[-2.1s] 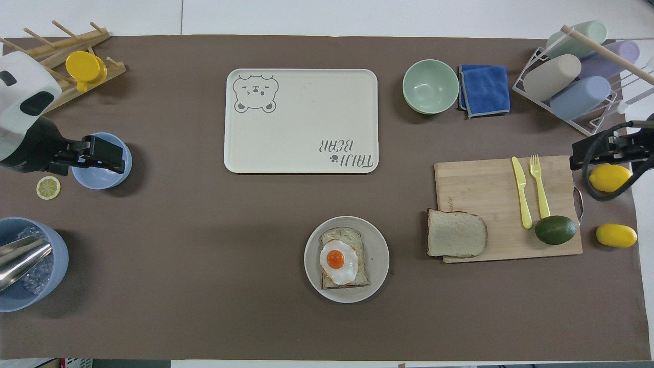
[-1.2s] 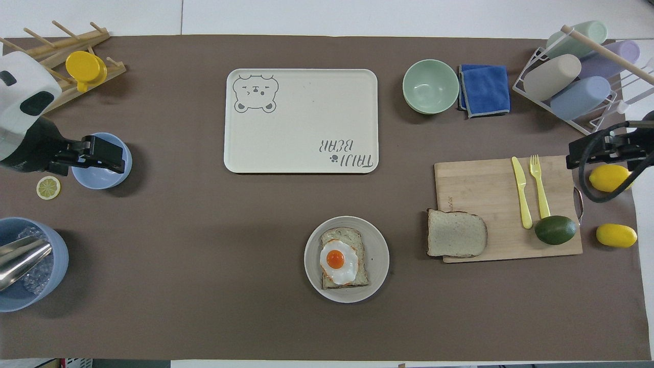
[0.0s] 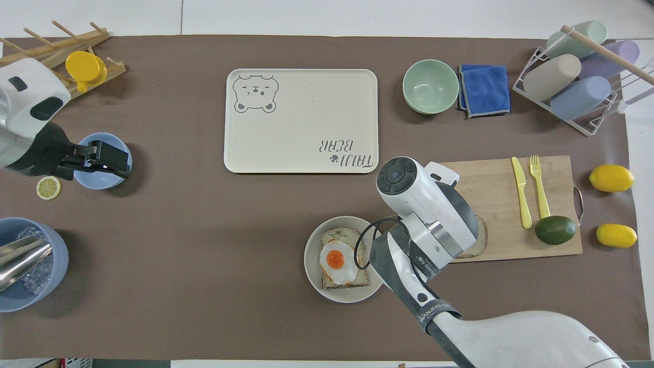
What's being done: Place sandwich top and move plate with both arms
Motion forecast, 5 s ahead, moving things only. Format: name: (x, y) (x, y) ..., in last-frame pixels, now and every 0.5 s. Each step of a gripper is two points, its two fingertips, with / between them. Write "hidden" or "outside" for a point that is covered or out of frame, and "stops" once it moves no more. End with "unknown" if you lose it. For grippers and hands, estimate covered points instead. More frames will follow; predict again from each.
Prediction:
plain bread slice: (456, 234) (458, 234) (420, 234) (359, 248) (344, 250) stops
robot's left gripper: (124, 170)/(70, 173) (115, 170)/(62, 174) (115, 170)/(62, 174) (114, 170)/(60, 174) (113, 170)/(59, 175) (129, 183)/(78, 187) (227, 229)/(181, 232) (292, 260)/(254, 261) (311, 259)/(281, 261) (311, 259)/(291, 261) (312, 260)/(298, 260)
robot's right gripper: (457, 222)/(422, 229) (454, 229)/(433, 233) (417, 228)/(410, 230) (354, 242)/(349, 244) (334, 246)/(324, 249) (353, 204)/(312, 208) (486, 169)/(434, 163) (612, 174)/(556, 171) (610, 181)/(553, 179) (634, 179)/(577, 175) (636, 179)/(580, 175)

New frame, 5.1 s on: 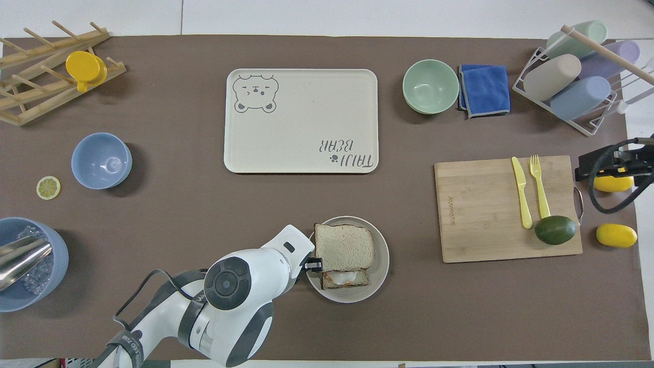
plain bread slice: (343, 247) (349, 246) (337, 223) (307, 161) (287, 111) (293, 111) stops
round white plate: (346, 259) (349, 260) (337, 238) (310, 177) (293, 127) (298, 126) stops
bread slice with fried egg: (343, 259) (345, 260) (333, 239) (307, 180) (290, 130) (296, 128) stops
robot's left gripper: (312, 259)/(299, 260) (312, 260)/(311, 260) (302, 245)/(300, 245) (265, 180)/(264, 180) (255, 136)/(253, 137) (261, 135)/(259, 136) (262, 131)/(241, 140) (182, 130)/(143, 144) (99, 180)/(48, 185) (95, 183)/(40, 181) (94, 177)/(40, 176)
robot's right gripper: (636, 179)/(580, 175) (620, 177)/(564, 175) stops

